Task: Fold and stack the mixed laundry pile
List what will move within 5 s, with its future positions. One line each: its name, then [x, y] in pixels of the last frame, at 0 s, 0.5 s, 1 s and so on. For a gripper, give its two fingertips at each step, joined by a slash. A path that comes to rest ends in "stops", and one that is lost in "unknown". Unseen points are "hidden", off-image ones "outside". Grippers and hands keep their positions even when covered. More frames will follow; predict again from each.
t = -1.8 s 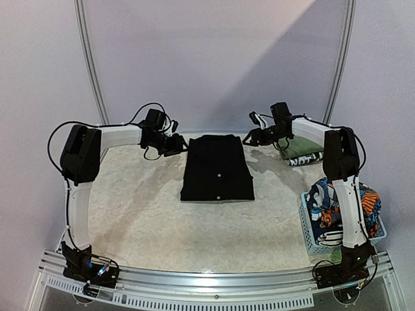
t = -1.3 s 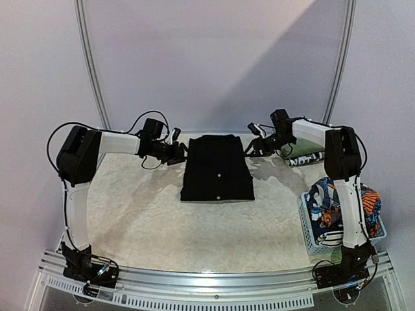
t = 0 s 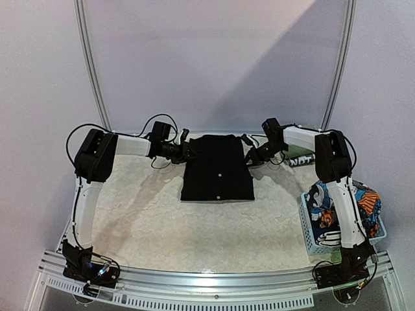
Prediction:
black button-up shirt: [217, 169] [217, 169] [217, 169] [216, 174] [215, 186] [215, 198] [214, 206] stops
robot's left gripper: [198, 157]/[198, 157] [198, 154]/[198, 154] [198, 153]/[198, 153] [198, 153]/[198, 153] [194, 136]/[194, 136] [189, 212]/[190, 212] [160, 211]/[172, 217] [174, 186]/[188, 185] [173, 183]/[187, 180] [159, 167]/[174, 165] [147, 174]/[162, 173]
robot's right gripper: [242, 166]/[243, 166] [241, 151]/[245, 150] [240, 161]/[243, 160] [241, 161]/[241, 161] [244, 147]/[245, 146] [257, 232]/[257, 231] [265, 232]/[262, 225] [222, 173]/[228, 170] [215, 177]/[220, 177] [210, 191]/[211, 190] [225, 246]/[219, 236]

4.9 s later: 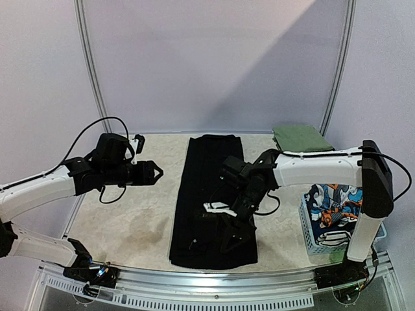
black button-up shirt: [214, 206] [214, 206] [214, 206] [214, 206] [214, 206] [214, 206] [215, 206] [216, 207] [217, 207] [216, 205] [218, 184]
robot's left gripper: [147, 174]/[162, 173] [167, 194]/[180, 192] [157, 183]/[171, 179] [155, 185]/[169, 181] [153, 192]/[167, 189] [156, 218]/[171, 211] [174, 233]/[186, 224] [173, 243]/[185, 234] [190, 244]/[196, 240] [193, 241]/[193, 241] [197, 208]/[198, 208]
robot's right gripper: [223, 250]/[217, 240] [219, 202]/[216, 186] [211, 212]/[207, 200] [218, 218]/[217, 215] [252, 249]/[245, 240] [250, 229]/[257, 217] [255, 236]/[266, 240] [249, 241]/[256, 245] [247, 243]/[251, 245] [245, 232]/[245, 233] [250, 196]/[251, 197]

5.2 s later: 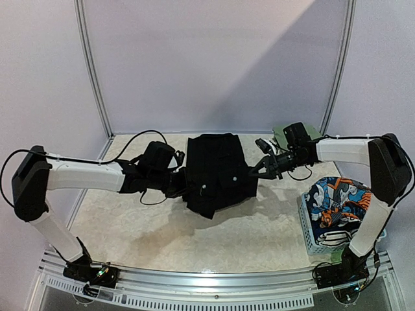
black button-up shirt: [219, 174] [219, 168] [219, 166] stops
robot's left gripper: [198, 187]/[199, 187] [200, 172]/[201, 172] [196, 171]/[202, 166] [184, 166]/[196, 149] [173, 162]/[194, 159] [165, 181]/[186, 178] [159, 178]/[180, 173] [157, 176]/[180, 174] [188, 182]/[204, 179] [201, 152]/[214, 145] [186, 147]/[206, 153]
robot's right gripper: [249, 175]/[250, 176] [245, 163]/[246, 164] [239, 156]/[242, 162] [245, 149]/[250, 158] [255, 160]/[261, 155] [247, 171]/[248, 157] [242, 168]/[242, 154] [229, 119]/[236, 106] [247, 140]/[253, 132] [245, 159]/[252, 151] [250, 194]/[249, 183]

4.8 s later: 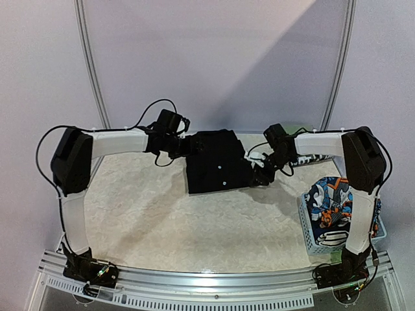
black button-up shirt: [219, 163] [219, 163] [219, 163] [218, 161] [222, 166] [223, 190] [226, 175] [228, 171] [229, 177] [231, 184] [229, 171]
robot's left gripper: [187, 153]/[206, 150] [184, 167]/[194, 183] [192, 186]/[194, 201] [195, 183]/[196, 190] [192, 188]/[193, 188] [191, 203]/[191, 203] [194, 170]/[194, 171] [198, 150]/[198, 151] [195, 166]/[195, 166] [197, 178]/[198, 178] [191, 143]/[199, 150]
robot's right gripper: [250, 185]/[252, 174] [252, 189]/[250, 178] [251, 184]/[249, 176] [251, 181]/[250, 177] [254, 189]/[253, 188] [263, 206]/[263, 205] [261, 161]/[261, 160] [257, 152]/[257, 152] [260, 166]/[260, 165] [266, 179]/[266, 178] [250, 143]/[254, 137]

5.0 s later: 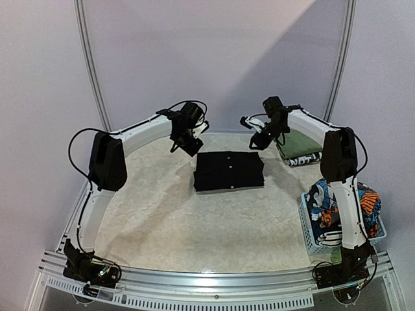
black button-up shirt: [229, 170] [229, 170] [229, 170] [228, 171] [229, 172] [229, 172] [230, 175] [231, 180] [230, 183] [229, 186] [229, 187]
robot's left gripper: [188, 145]/[197, 152] [185, 132]/[200, 136] [206, 156]/[219, 155] [201, 175]/[214, 174] [213, 164]/[223, 182] [214, 177]/[218, 195] [212, 182]/[212, 188] [214, 175]/[215, 177] [208, 170]/[209, 171] stops
robot's right gripper: [250, 147]/[255, 141] [251, 144]/[257, 138] [247, 158]/[251, 156] [239, 167]/[246, 168] [246, 147]/[255, 146] [265, 139]/[274, 136] [269, 144]/[277, 139] [279, 182]/[280, 165] [269, 194]/[263, 170] [257, 201]/[256, 178] [255, 190]/[257, 170]

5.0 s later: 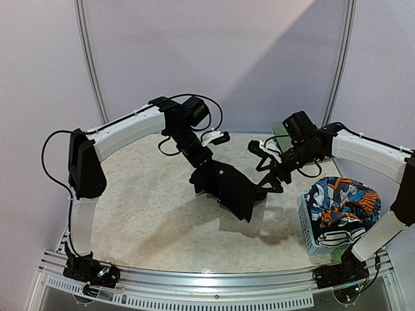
black button-up shirt: [230, 187] [229, 187] [228, 183] [227, 182] [224, 178] [214, 175] [224, 167] [232, 177] [234, 181] [232, 182] [221, 183]
robot's left gripper: [210, 170]/[211, 171] [210, 170]/[211, 170] [210, 167]/[211, 167] [210, 166]/[211, 167] [209, 165]/[210, 165] [183, 132]/[194, 139] [154, 127]/[170, 134] [171, 168]/[188, 169] [188, 183]/[202, 177] [204, 202]/[216, 190] [187, 166]/[200, 158]
robot's right gripper: [255, 190]/[257, 170] [258, 196]/[259, 176] [241, 199]/[248, 176] [243, 202]/[250, 178] [243, 189]/[245, 184] [228, 169]/[228, 168] [251, 167]/[251, 168] [240, 176]/[252, 180] [255, 156]/[266, 151] [255, 177]/[264, 168] [240, 203]/[249, 195]

